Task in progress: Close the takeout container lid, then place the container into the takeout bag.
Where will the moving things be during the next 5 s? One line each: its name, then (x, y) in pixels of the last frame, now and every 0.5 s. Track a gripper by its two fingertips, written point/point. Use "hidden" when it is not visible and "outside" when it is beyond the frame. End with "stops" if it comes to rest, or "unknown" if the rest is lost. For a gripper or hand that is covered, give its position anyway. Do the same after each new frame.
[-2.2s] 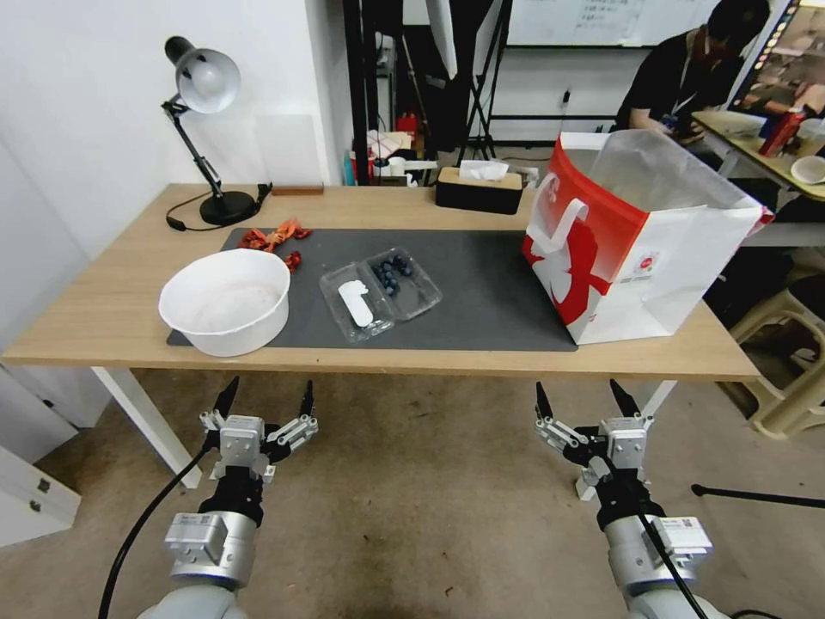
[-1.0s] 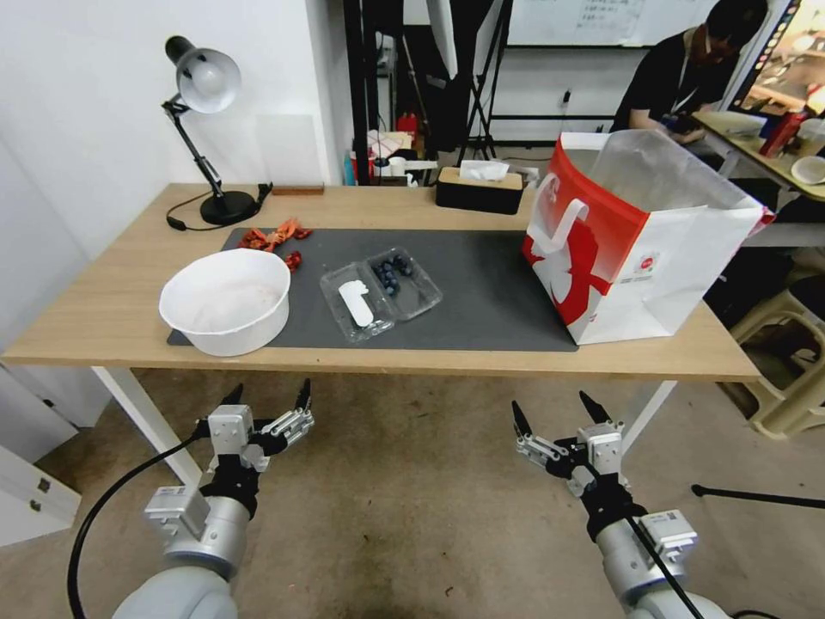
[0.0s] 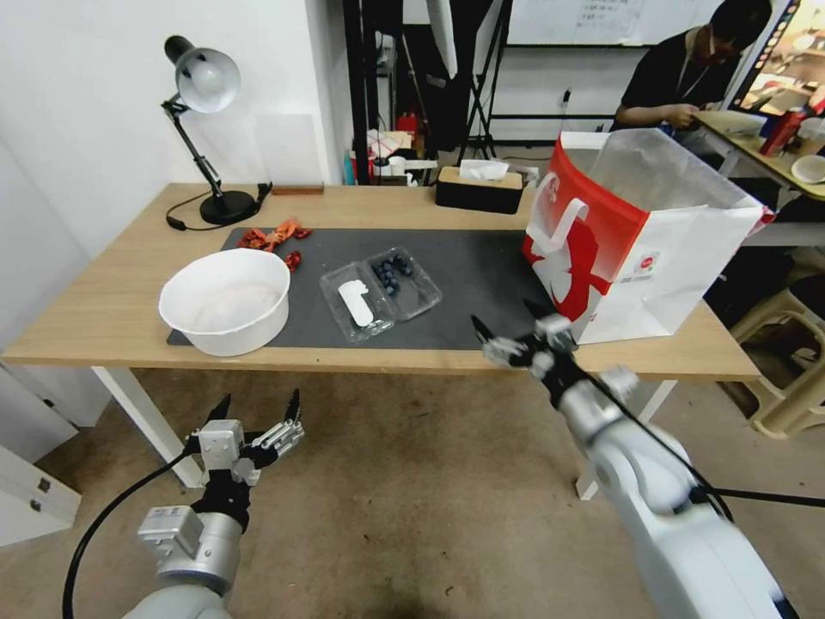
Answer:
clear plastic container of blueberries: (380, 294) (380, 294) (381, 294) (382, 294) (384, 294) (387, 296) (390, 298) stops
robot's left gripper: (233, 397)/(298, 392) (223, 403)/(288, 395) (222, 406)/(287, 397) (220, 406)/(285, 397) (216, 405)/(282, 396) (216, 403)/(282, 394) stops
robot's right gripper: (527, 305)/(477, 322) (469, 268)/(423, 284) (453, 278)/(411, 295) (453, 273)/(412, 292) (461, 273)/(421, 292) (470, 279)/(428, 297) (481, 277)/(437, 292) (483, 286)/(437, 298) (483, 293)/(436, 305) (476, 301)/(428, 313) (470, 305)/(423, 317)

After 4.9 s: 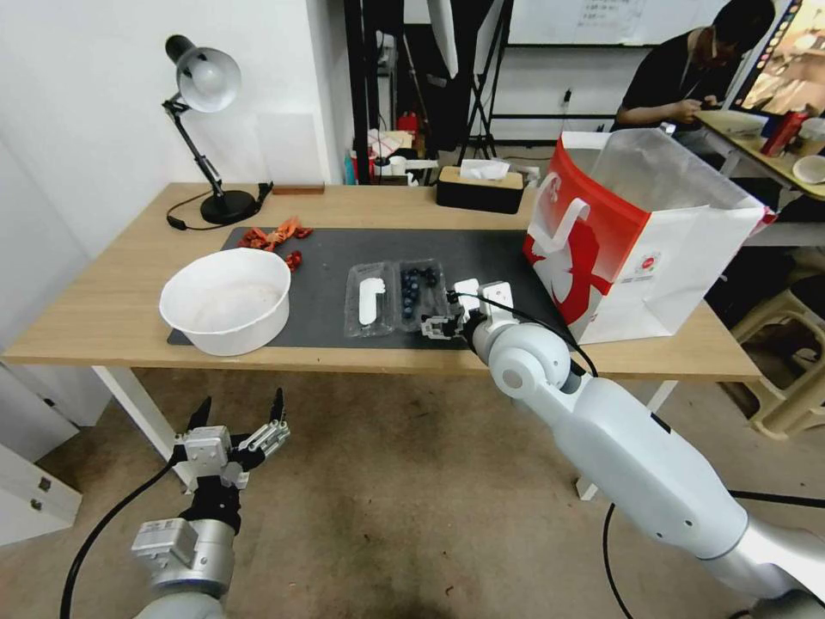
robot's left gripper: (213, 400)/(281, 391) (213, 396)/(281, 387) (229, 391)/(294, 384) (264, 391)/(324, 386) (304, 382)/(349, 359) (358, 343)/(384, 309) (389, 339)/(416, 305) (391, 340)/(420, 306) (385, 342)/(414, 307) (380, 341)/(407, 305) (375, 332)/(399, 295)
robot's right gripper: (471, 304)/(423, 316) (487, 281)/(437, 292) (539, 292)/(481, 300) (589, 382)/(525, 387) (565, 397)/(504, 404) (568, 406)/(506, 412) (571, 412)/(509, 417) (572, 411)/(510, 415) (572, 410)/(511, 415) (569, 414)/(508, 419) (567, 416)/(506, 421)

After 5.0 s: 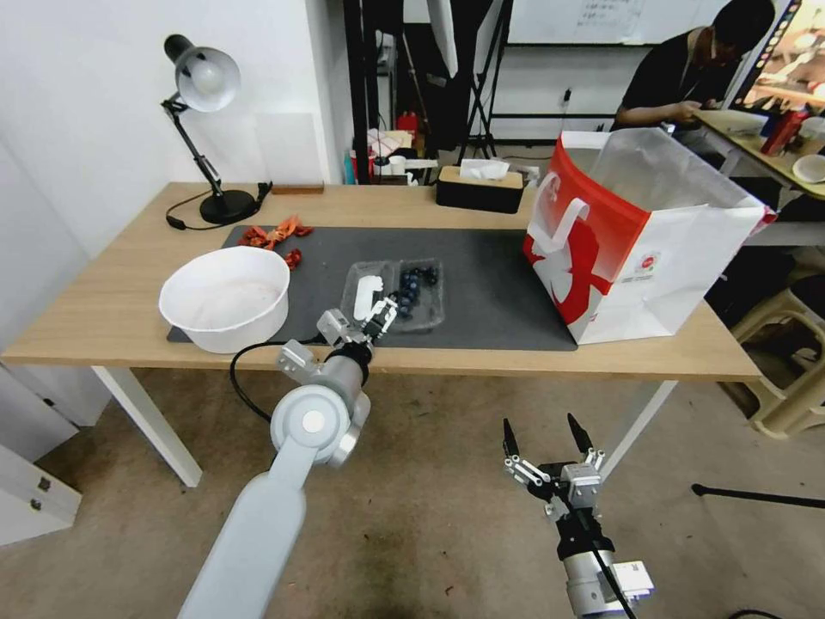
clear plastic container of blueberries: (393, 295) (398, 286) (416, 288) (419, 290) stops
robot's left gripper: (375, 332)/(399, 295) (373, 305)/(396, 271) (404, 290)/(427, 258) (429, 315)/(459, 285) (429, 316)/(448, 298) (428, 308)/(428, 308) (421, 312)/(421, 312) (417, 311)/(417, 310) (417, 311)/(417, 311) (411, 308)/(411, 308) (407, 303)/(407, 303)
robot's right gripper: (567, 416)/(506, 421) (564, 419)/(503, 424) (566, 418)/(504, 424) (566, 415)/(504, 421) (562, 395)/(503, 402) (546, 316)/(516, 298) (496, 293)/(469, 265) (463, 294)/(429, 271) (450, 303)/(413, 281) (434, 304)/(406, 288) (422, 304)/(414, 299)

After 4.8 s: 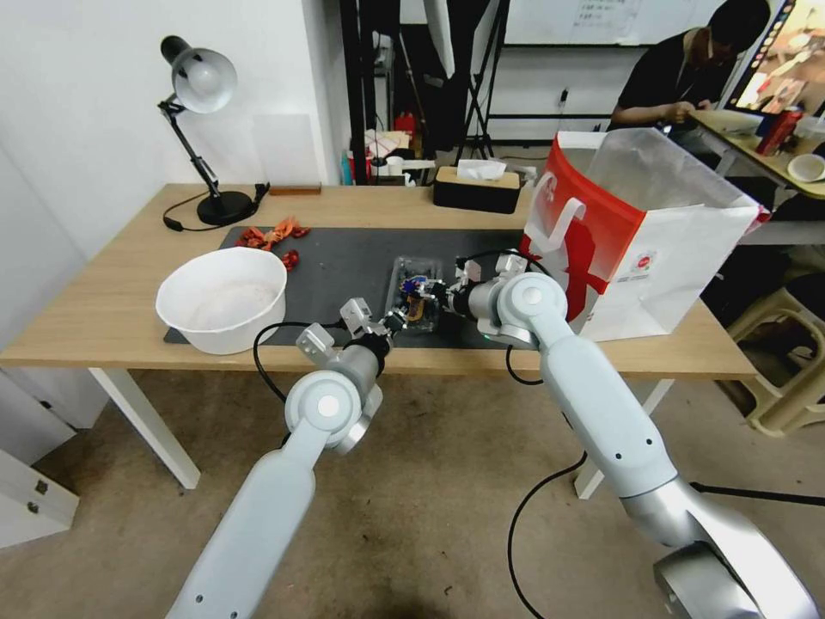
clear plastic container of blueberries: (414, 295) (417, 294) (430, 290) (437, 279) (539, 115) (678, 92) hidden hidden hidden hidden hidden
robot's left gripper: (410, 306)/(410, 306) (383, 303)/(383, 303) (306, 330)/(312, 329) (249, 371)/(287, 373) (231, 396)/(290, 394) (242, 398)/(300, 396) (240, 402)/(298, 400) (242, 396)/(300, 393) (247, 395)/(305, 394) stops
robot's right gripper: (427, 305)/(412, 296) (423, 298)/(423, 298) (433, 288)/(433, 288) (443, 276)/(443, 275) (528, 132)/(527, 131) (681, 96)/(681, 96) (698, 151)/(677, 140) (701, 139)/(642, 124) (628, 220)/(561, 230) (624, 371)/(558, 377) (606, 396)/(542, 398)

